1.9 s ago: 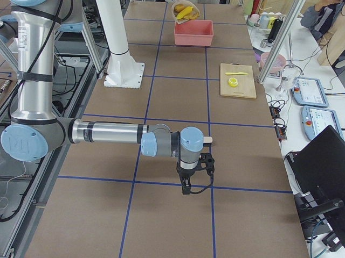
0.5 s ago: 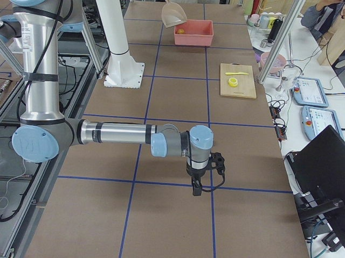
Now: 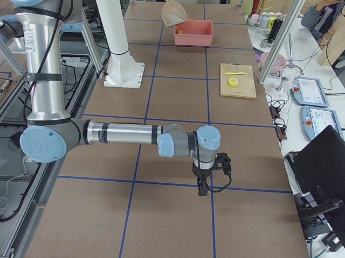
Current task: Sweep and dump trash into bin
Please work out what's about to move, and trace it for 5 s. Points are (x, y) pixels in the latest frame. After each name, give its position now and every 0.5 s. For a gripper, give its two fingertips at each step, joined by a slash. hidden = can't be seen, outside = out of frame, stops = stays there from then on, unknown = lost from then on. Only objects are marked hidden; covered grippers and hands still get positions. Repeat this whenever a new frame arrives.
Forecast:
beige dustpan: (174, 12) (187, 7) (200, 3) (199, 17) (193, 34) (191, 45) (192, 52) (190, 54) (189, 56) stops
robot's left gripper: outside outside outside (196, 2)/(192, 3) (192, 22)/(188, 22) (194, 34)/(190, 34) (194, 41)/(190, 41) (192, 43)/(188, 43) (192, 44)/(187, 44) (195, 43)/(184, 43) (194, 37)/(183, 37)
robot's right gripper: (197, 175)/(201, 193) (197, 171)/(201, 189) (194, 168)/(195, 186) (193, 169)/(193, 188) (193, 170)/(192, 189) stops

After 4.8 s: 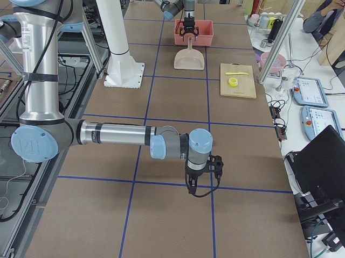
robot's left gripper: (194, 41)/(183, 41) (199, 26)/(188, 28) (209, 0)/(200, 5) outside outside outside outside outside outside stops

